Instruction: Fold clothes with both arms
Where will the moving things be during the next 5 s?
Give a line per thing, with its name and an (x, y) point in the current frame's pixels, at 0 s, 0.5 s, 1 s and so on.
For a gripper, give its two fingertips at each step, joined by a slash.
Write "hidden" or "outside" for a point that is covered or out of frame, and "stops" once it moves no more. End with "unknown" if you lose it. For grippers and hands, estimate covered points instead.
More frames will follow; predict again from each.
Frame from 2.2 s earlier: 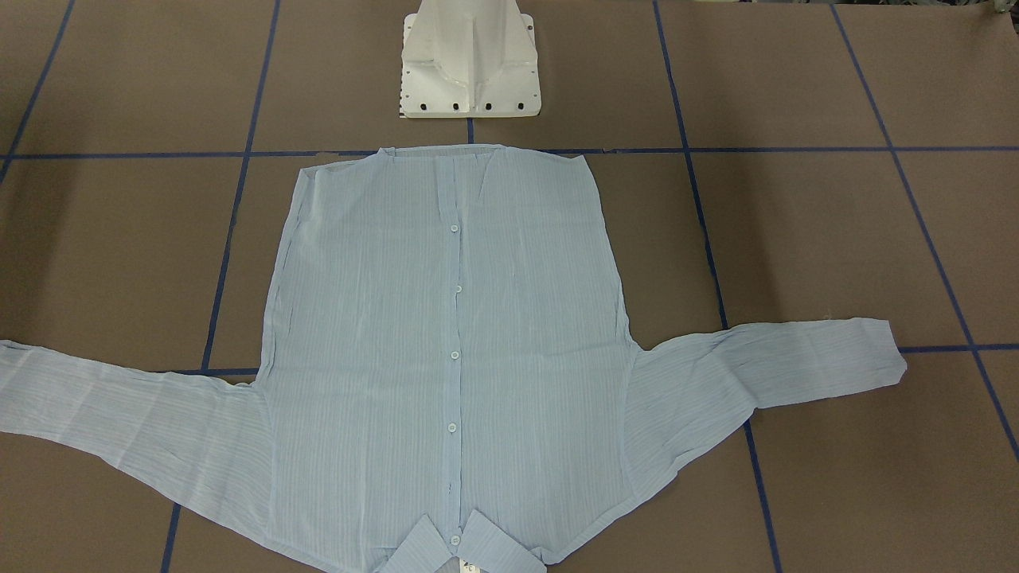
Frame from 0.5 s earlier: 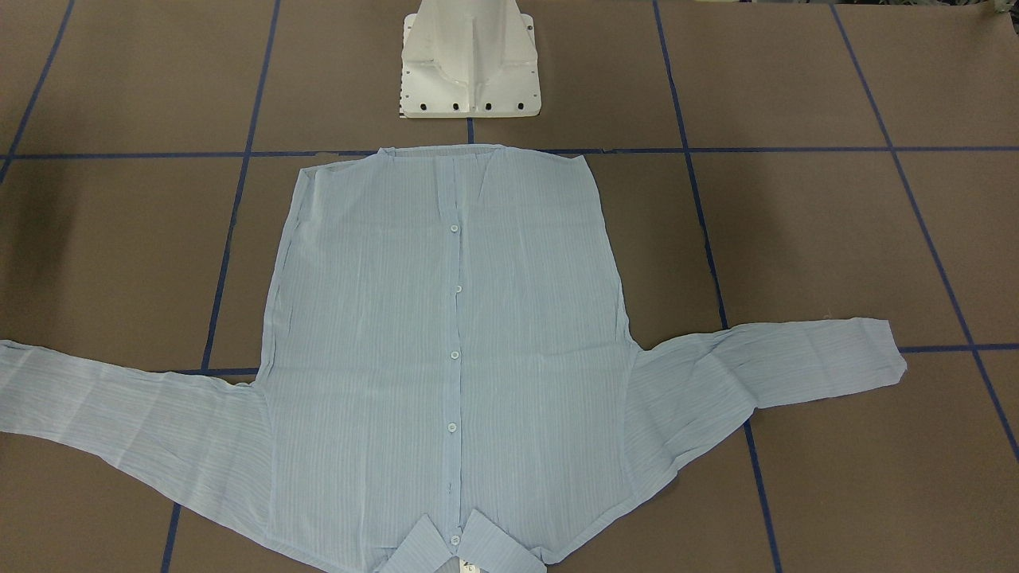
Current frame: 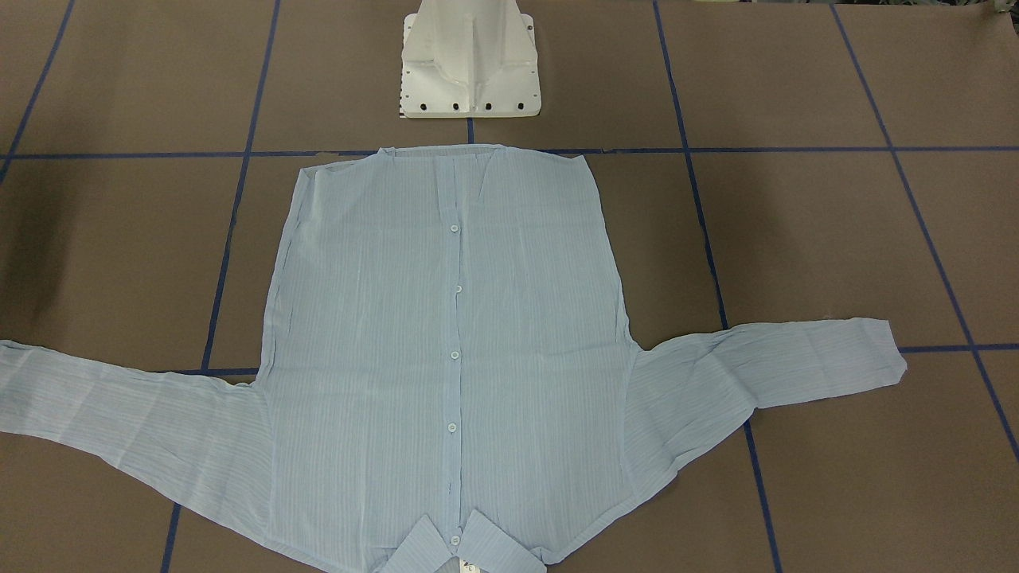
robot's right gripper: outside (15, 338)/outside (15, 340)/outside (9, 351)/outside (3, 351)/outside outside outside outside outside outside (12, 374)/(9, 375)

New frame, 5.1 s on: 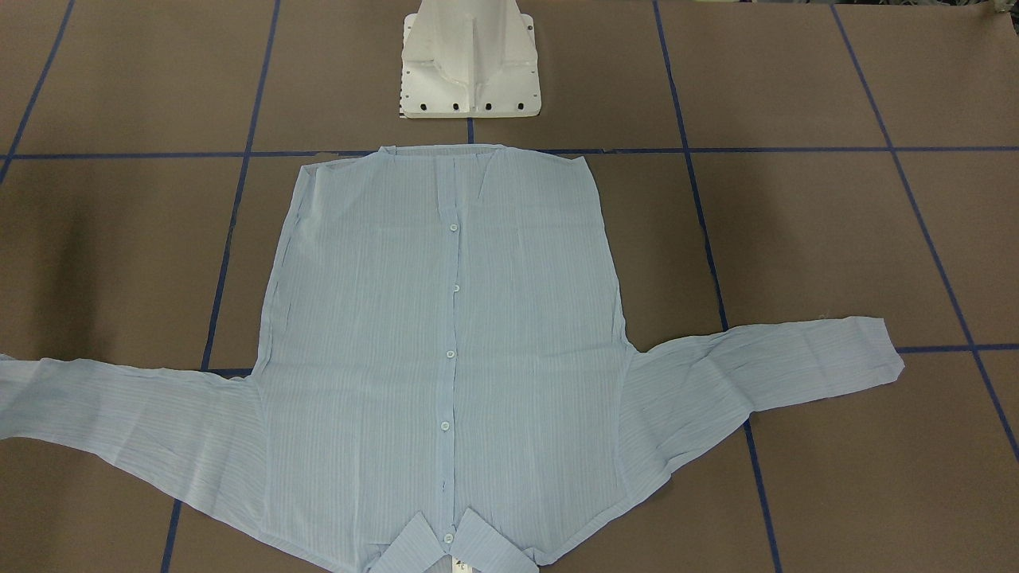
light blue button-up shirt: (438, 376) (462, 372) (484, 369) stops
robot's right gripper: (25, 375)/(22, 377) (230, 384)/(227, 385) (428, 388)/(425, 389) (490, 382)/(487, 384) (537, 358)/(497, 381) (538, 356)/(480, 385) (523, 391)/(464, 405) (507, 407)/(448, 414) (518, 409)/(459, 416) (523, 410)/(465, 418) (536, 409)/(478, 418)

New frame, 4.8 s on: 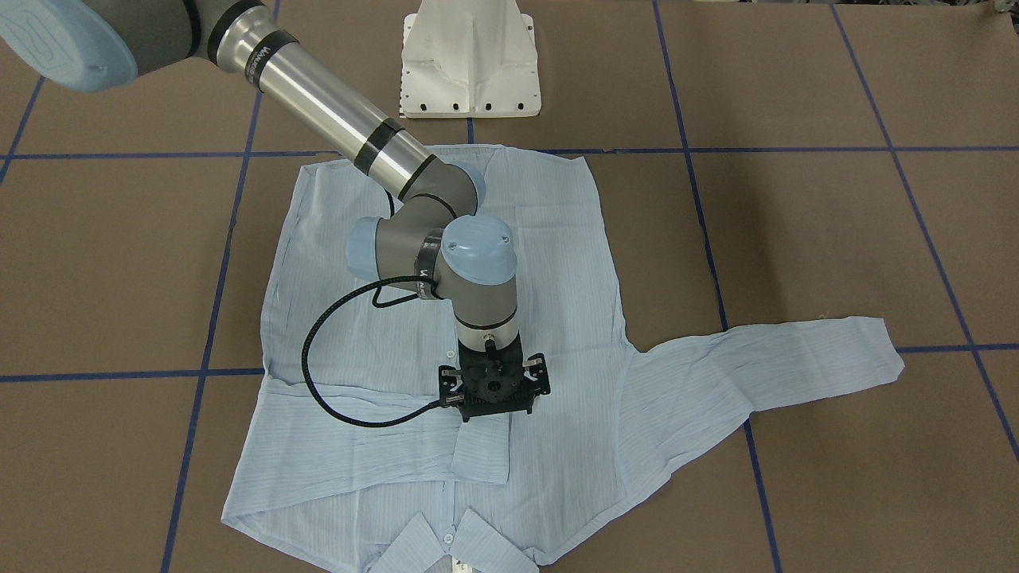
robot's left gripper: outside outside outside outside outside (997, 301)/(951, 307) (903, 308)/(865, 321) (901, 316)/(866, 329) (895, 320)/(868, 330) (888, 321)/(867, 329) (886, 322)/(868, 329)
robot's right gripper: (529, 411)/(472, 419) (548, 403)/(491, 413) (615, 382)/(557, 400) (655, 374)/(594, 395) (651, 370)/(586, 386) (597, 359)/(526, 369) (502, 343)/(428, 354) (453, 333)/(378, 343) stops

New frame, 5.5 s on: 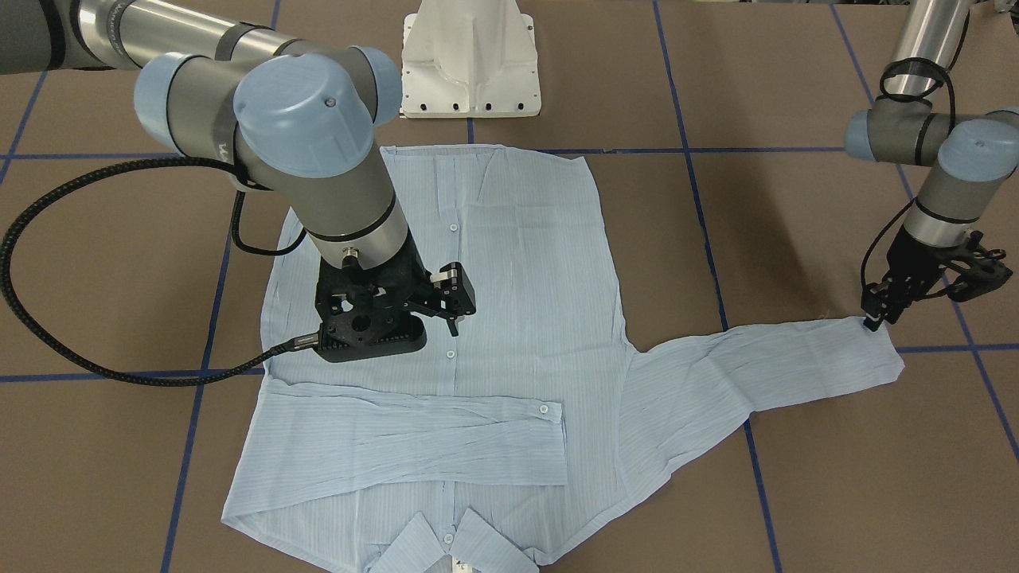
light blue button-up shirt: (486, 369) (486, 369) (486, 369) (482, 369) (467, 368) (452, 366) (438, 363) stops
robot's left gripper: (886, 322)/(868, 329) (884, 323)/(868, 329) (873, 326)/(873, 326) (861, 317)/(860, 317) (796, 315)/(796, 315) (613, 318)/(612, 319) (403, 311)/(402, 311) (387, 309)/(387, 309) (332, 258)/(319, 258) (360, 251)/(308, 246) (395, 302)/(343, 301)
robot's right gripper: (452, 331)/(376, 342) (452, 331)/(377, 342) (450, 330)/(374, 341) (381, 321)/(307, 332) (224, 320)/(145, 333) (85, 304)/(3, 321) (43, 301)/outside (40, 299)/outside (42, 300)/outside (50, 300)/outside (53, 301)/outside

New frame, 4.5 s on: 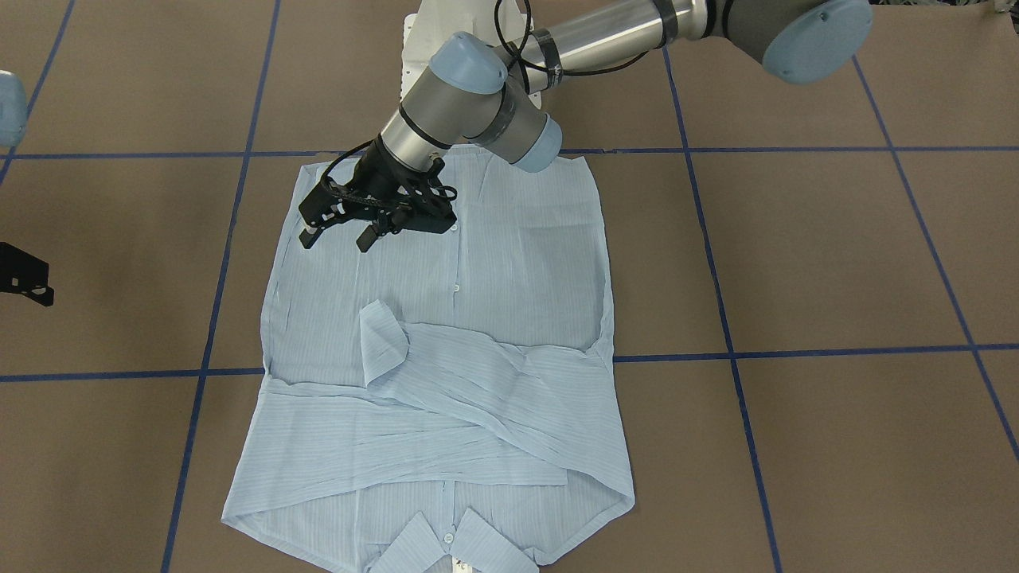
robot's left gripper: (361, 252)/(309, 246) (396, 304)/(344, 302) (426, 344)/(374, 347) (417, 351)/(366, 354) (407, 342)/(355, 345) (381, 332)/(328, 334) (314, 307)/(254, 301) (328, 310)/(268, 302) (435, 278)/(382, 271) (539, 211)/(486, 203) (598, 181)/(548, 176)
robot's right gripper: (50, 300)/outside (53, 301)/outside (54, 303)/outside (55, 305)/outside (55, 307)/outside (54, 310)/outside (49, 310)/outside (52, 301)/outside (97, 253)/(24, 266) (210, 215)/(152, 226) (282, 192)/(231, 198)

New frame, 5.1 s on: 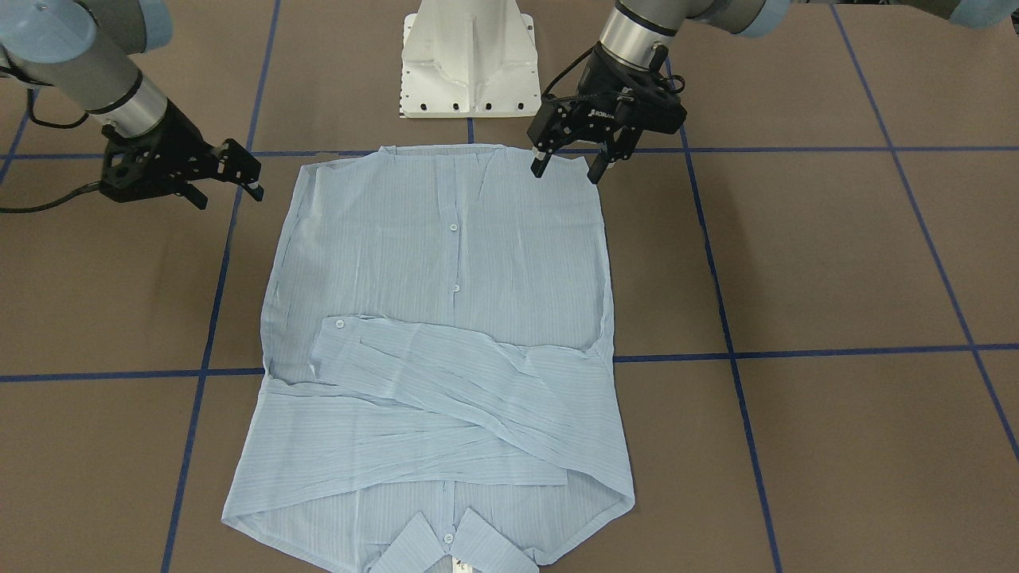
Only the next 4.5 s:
robot's right gripper: (290, 189)/(240, 194) (321, 173)/(275, 177) (317, 176)/(282, 178) (313, 177)/(291, 178) (313, 176)/(291, 177) (316, 174)/(294, 174) (314, 173)/(292, 173) (308, 171)/(299, 171) (306, 168)/(306, 168) (307, 168)/(307, 168)

